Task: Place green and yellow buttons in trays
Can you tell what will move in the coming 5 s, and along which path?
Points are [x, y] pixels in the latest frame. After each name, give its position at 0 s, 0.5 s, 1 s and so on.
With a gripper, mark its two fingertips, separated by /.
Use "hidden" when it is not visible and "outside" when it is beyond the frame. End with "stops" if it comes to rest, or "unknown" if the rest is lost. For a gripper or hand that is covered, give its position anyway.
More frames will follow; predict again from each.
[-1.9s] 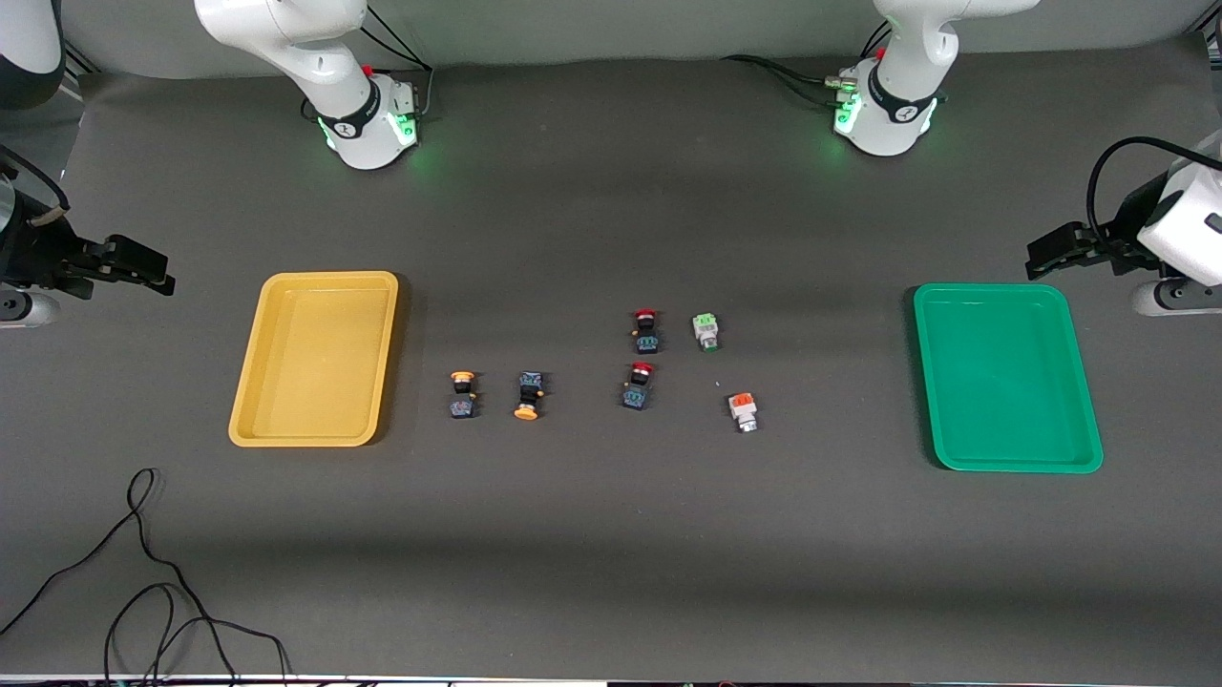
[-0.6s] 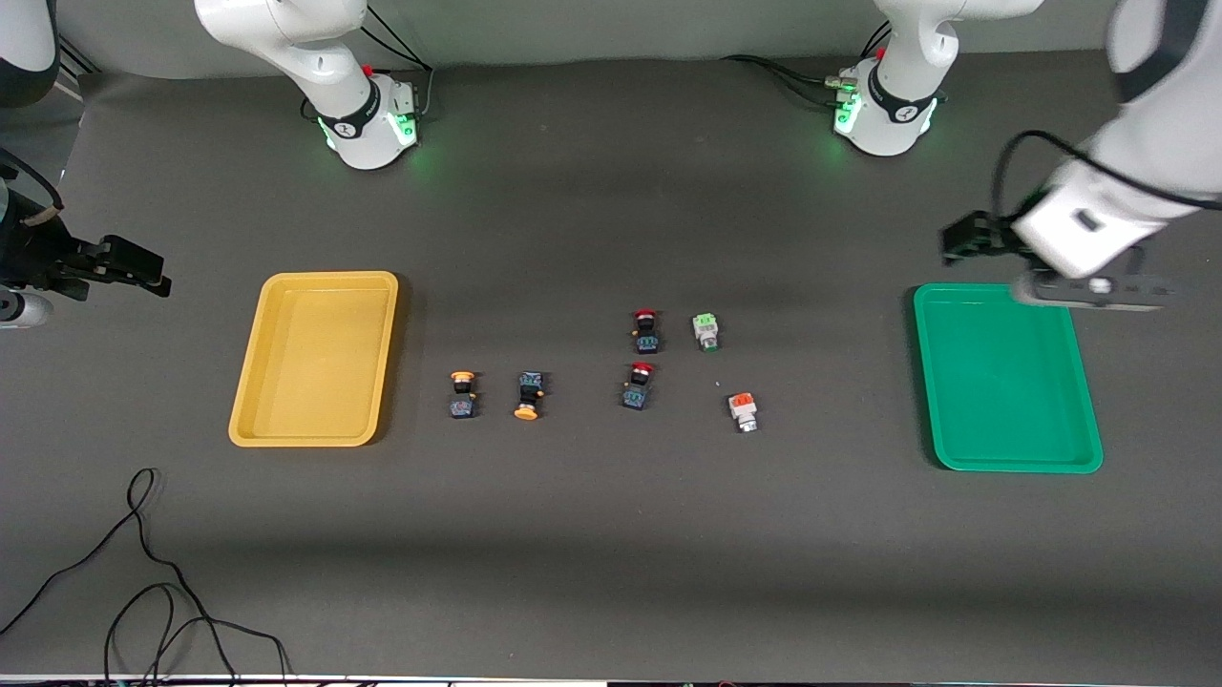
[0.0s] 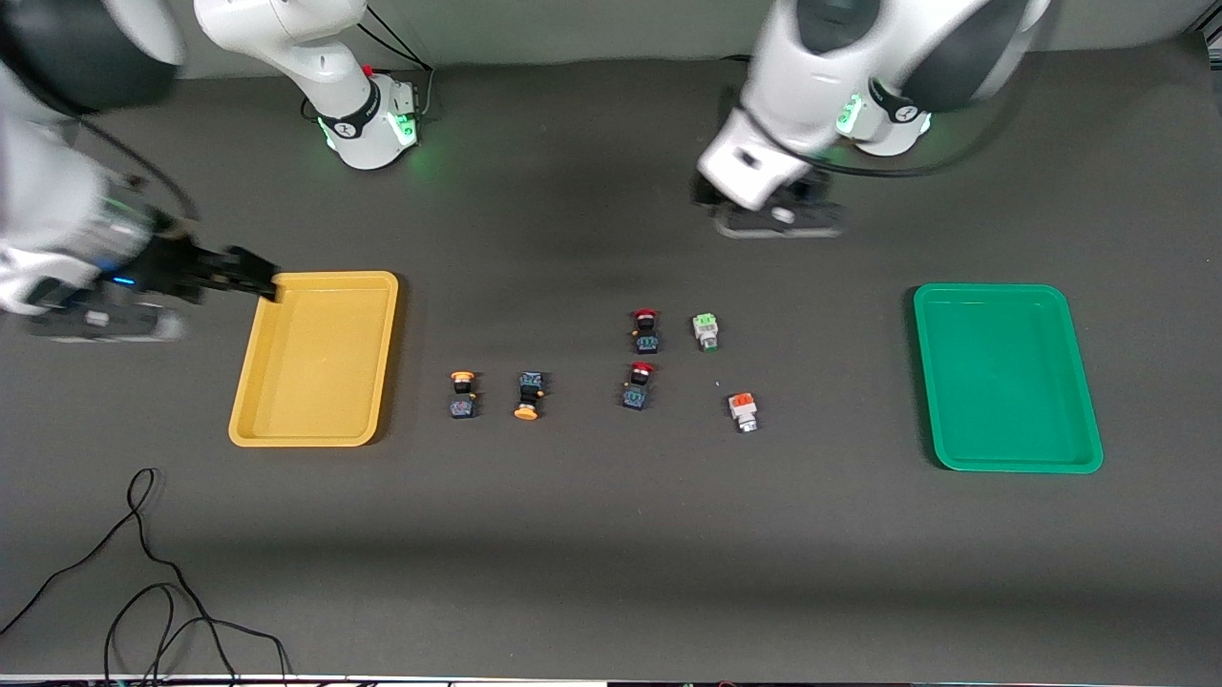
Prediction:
black button with yellow cap: [462, 393] [462, 393] [462, 393] [462, 393] [462, 393] [382, 362] [309, 350] [318, 355] [338, 361] [345, 366] hidden
white button with green top: [705, 330] [705, 330] [705, 330] hidden hidden hidden hidden hidden [1042, 358] [984, 382] [983, 385]
robot's left gripper: [710, 210]/[777, 208] [664, 254]/[724, 251] [678, 295]/[731, 292] [680, 315]/[729, 312] [680, 321]/[727, 318] [695, 328]/[715, 326] [725, 309]/[749, 305] [899, 287]/[928, 287] [1026, 343]/[1054, 345] [971, 368]/[994, 371] [971, 374]/[1006, 376]
robot's right gripper: [211, 299]/[282, 298] [338, 356]/[399, 353] [411, 381]/[462, 378] [437, 403]/[484, 400] [453, 410]/[474, 409] [385, 374]/[409, 375] [289, 360]/[313, 359] [316, 367]/[338, 366] [325, 374]/[346, 373] [327, 367]/[366, 364] [350, 360]/[405, 361]

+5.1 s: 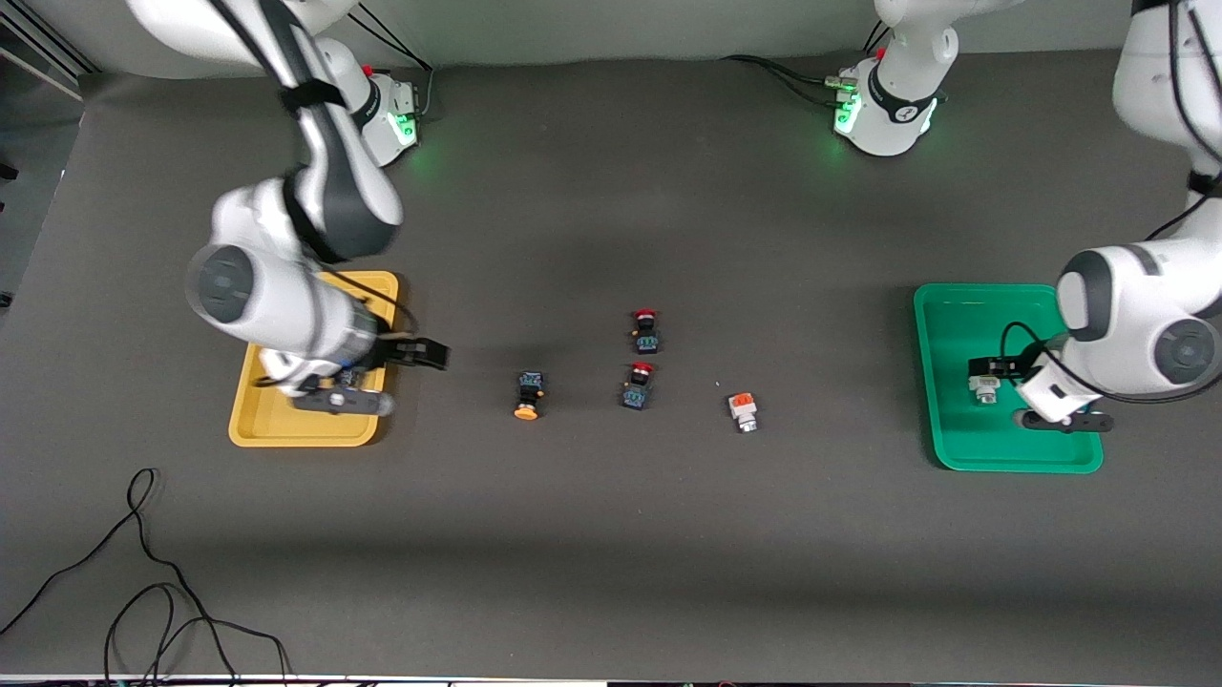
black button with yellow cap: [529, 395] [529, 395] [529, 395] [525, 394] [475, 384] [341, 361] [280, 357] [280, 362] [291, 367] [302, 372] [305, 374]
white button with orange top: [743, 410] [743, 410] [743, 410] [743, 410] [743, 410] hidden hidden hidden hidden [1046, 363] [1041, 365]
robot's left gripper: [975, 371]/[1021, 372] [997, 359]/[1059, 357] [831, 369]/[891, 367] [742, 383]/[794, 368] [720, 400]/[766, 385] [724, 401]/[757, 390] [737, 402]/[759, 396] [870, 334]/[900, 334] [1091, 333]/[1119, 336] [1040, 342]/[1063, 344] [1020, 354]/[1046, 356]
robot's right gripper: [384, 362]/[438, 364] [478, 383]/[529, 386] [504, 396]/[552, 399] [522, 404]/[547, 406] [484, 389]/[502, 391] [339, 364]/[358, 365] [268, 365]/[285, 363] [285, 374]/[301, 371] [301, 384]/[316, 381] [265, 382]/[310, 370] [199, 333]/[257, 322]

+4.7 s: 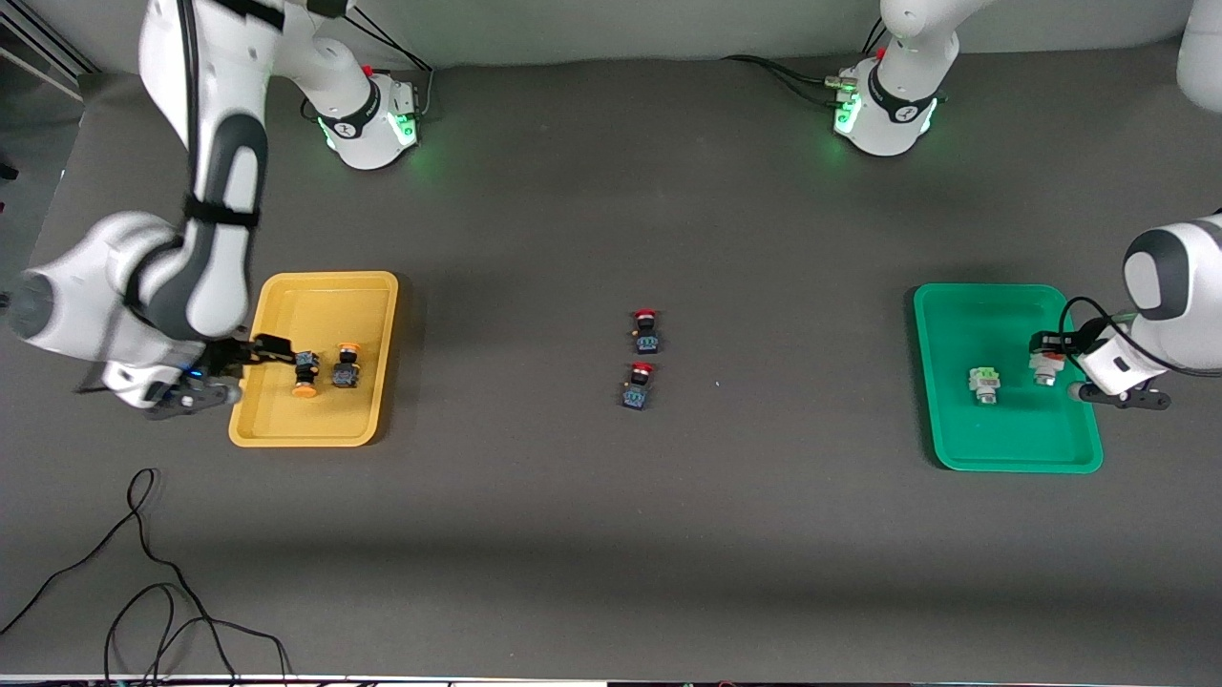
robot's left gripper: [1034, 348]/[1057, 350] [1019, 358]/[1058, 359] [1090, 340]/[1155, 342] [1128, 267]/[1213, 270] [1072, 248]/[1160, 253] [1019, 256]/[1102, 263] [1027, 267]/[1111, 272] [1034, 268]/[1118, 272] [1038, 261]/[1121, 264] stops
robot's right gripper: [241, 371]/[290, 359] [175, 313]/[238, 303] [76, 271]/[147, 267] [86, 274]/[158, 269] [92, 275]/[165, 269] [104, 286]/[171, 282] [80, 278]/[153, 273] [72, 276]/[143, 268] [81, 258]/[157, 248] [91, 262]/[169, 252] [91, 269]/[168, 260]

